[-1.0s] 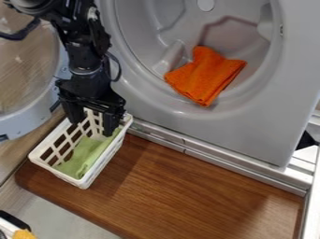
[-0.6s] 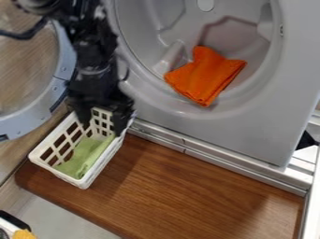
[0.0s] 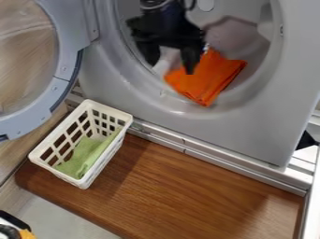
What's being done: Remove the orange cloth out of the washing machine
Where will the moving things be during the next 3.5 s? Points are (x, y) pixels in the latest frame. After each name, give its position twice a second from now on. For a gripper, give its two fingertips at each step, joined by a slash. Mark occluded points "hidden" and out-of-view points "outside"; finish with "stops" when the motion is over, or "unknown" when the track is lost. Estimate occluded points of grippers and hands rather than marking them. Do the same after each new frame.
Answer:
orange cloth: (205, 76) (205, 76) (205, 79) (205, 82) (200, 143) (196, 205) (198, 211) (187, 209)
black robot gripper: (153, 66)/(190, 74) (169, 70)/(202, 76) (172, 78)/(196, 83) (176, 87)/(190, 90) (179, 142)/(191, 146) (180, 198)/(192, 203) (177, 206)/(190, 210) (165, 194)/(195, 205)

